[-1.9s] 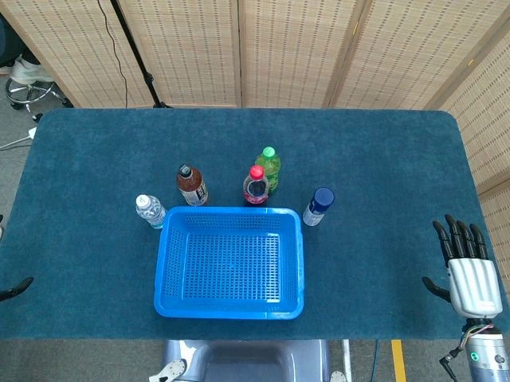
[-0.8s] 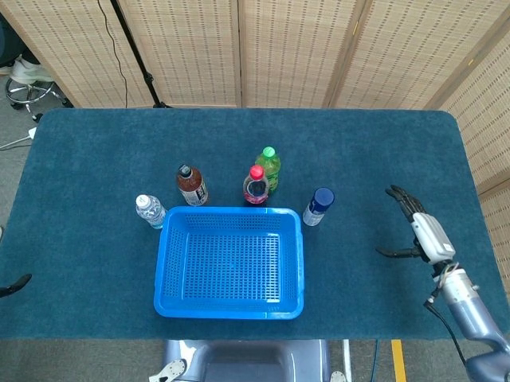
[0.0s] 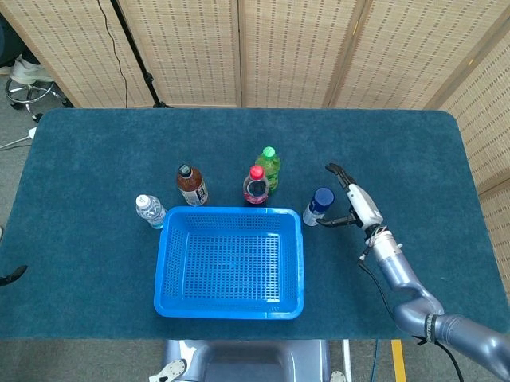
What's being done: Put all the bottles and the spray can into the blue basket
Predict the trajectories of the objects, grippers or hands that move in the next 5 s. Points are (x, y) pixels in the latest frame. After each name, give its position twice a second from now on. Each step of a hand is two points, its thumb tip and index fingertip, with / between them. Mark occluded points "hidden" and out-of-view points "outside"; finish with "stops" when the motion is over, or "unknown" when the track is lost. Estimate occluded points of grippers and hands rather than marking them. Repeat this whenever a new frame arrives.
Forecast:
blue-capped spray can: (318, 207) (317, 208) (320, 203) (312, 218) (281, 271) (281, 287) (281, 288) (279, 291) stops
right robot hand: (316, 220)/(326, 166) (311, 212)/(323, 188) (314, 209)/(326, 184) (308, 229)/(317, 202) (276, 281)/(278, 254) (279, 298)/(274, 265) (294, 283)/(282, 223) (312, 231)/(313, 171) (316, 208)/(321, 152) (300, 198)/(307, 145) (280, 191)/(287, 142)

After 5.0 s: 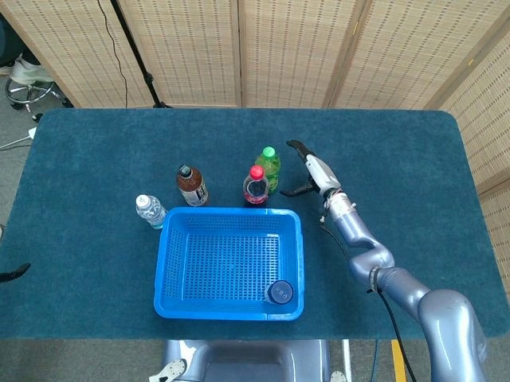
green bottle: (267, 171) (267, 171) (262, 183) (275, 164) (269, 187) (264, 240) (276, 245) (266, 236) stops
cola bottle: (256, 188) (255, 188) (236, 188) (221, 185) (220, 182) stops
brown tea bottle: (192, 186) (192, 186) (192, 186) (173, 184) (157, 190) (151, 193) stops
left robot hand: (30, 264)/(0, 203) (29, 263)/(0, 201) (29, 262)/(0, 201) (31, 264)/(0, 202) (32, 265)/(2, 204) (33, 266)/(2, 206) (37, 266)/(8, 205) (54, 257)/(30, 196) (94, 243)/(76, 184) (130, 235)/(115, 180) (145, 224)/(139, 186)
right robot hand: (280, 191)/(287, 142) (268, 189)/(276, 141) (257, 187)/(266, 159) (271, 170)/(277, 140) (269, 197)/(269, 164) (263, 253)/(257, 221) (290, 258)/(280, 222) (342, 249)/(336, 187) (386, 265)/(394, 205) (403, 273)/(415, 212) (401, 274)/(414, 213)

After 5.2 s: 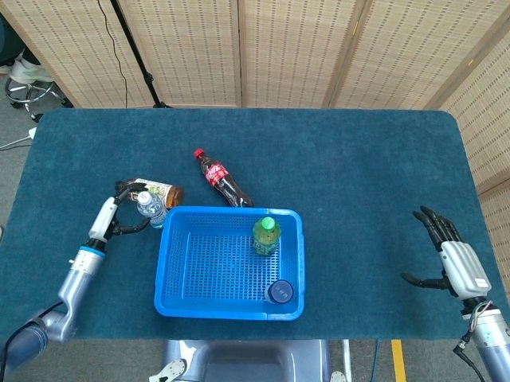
brown tea bottle: (151, 193) (151, 193) (151, 193) (151, 193) (151, 193) (151, 193) (151, 193) (151, 193) (153, 193) (156, 186) (178, 201)
clear water bottle: (152, 210) (149, 205) (152, 213) (200, 249) (221, 270) (211, 283) stops
left robot hand: (150, 219)/(148, 189) (146, 214)/(144, 187) (144, 226)/(147, 196) (190, 263)/(202, 232) (210, 272)/(221, 230) (195, 269)/(205, 205) (120, 227)/(127, 168) (132, 220)/(143, 169) (149, 214)/(159, 174) (159, 201)/(167, 173) (177, 215)/(190, 186)

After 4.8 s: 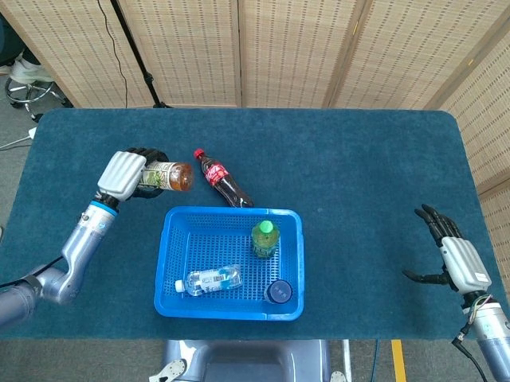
cola bottle: (224, 181) (224, 181) (224, 181) (224, 181) (224, 181) (224, 181) (224, 181) (224, 181) (219, 165) (222, 156) (214, 221)
brown tea bottle: (156, 175) (202, 228) (215, 240) (220, 247) (219, 258) (218, 265) stops
clear water bottle: (210, 281) (210, 282) (211, 288) (211, 292) stops
left robot hand: (162, 190)/(168, 161) (193, 243)/(216, 213) (197, 260)/(229, 222) (182, 236)/(213, 193) (172, 198)/(203, 157) (190, 190)/(225, 154) (207, 198)/(243, 164) (208, 204)/(241, 170) (209, 180)/(229, 156) (214, 167)/(230, 148) (202, 231)/(225, 216)
right robot hand: (402, 271)/(415, 210) (404, 271)/(416, 210) (405, 270)/(418, 210) (406, 269)/(419, 209) (406, 267)/(420, 207) (409, 264)/(424, 204) (410, 262)/(425, 204) (410, 262)/(425, 204) (406, 265)/(421, 206) stops

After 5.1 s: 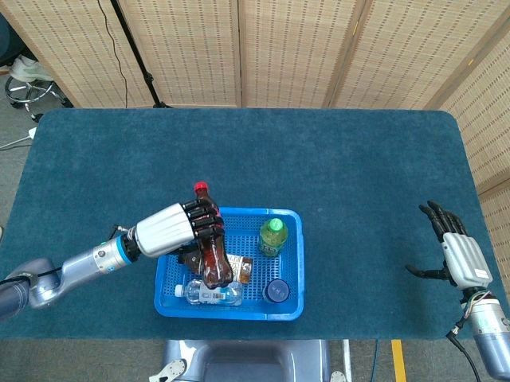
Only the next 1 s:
cola bottle: (211, 238) (210, 251) (212, 263)
brown tea bottle: (218, 265) (218, 261) (219, 242)
left robot hand: (199, 247)/(224, 233) (195, 271)/(237, 242) (180, 259)/(214, 214)

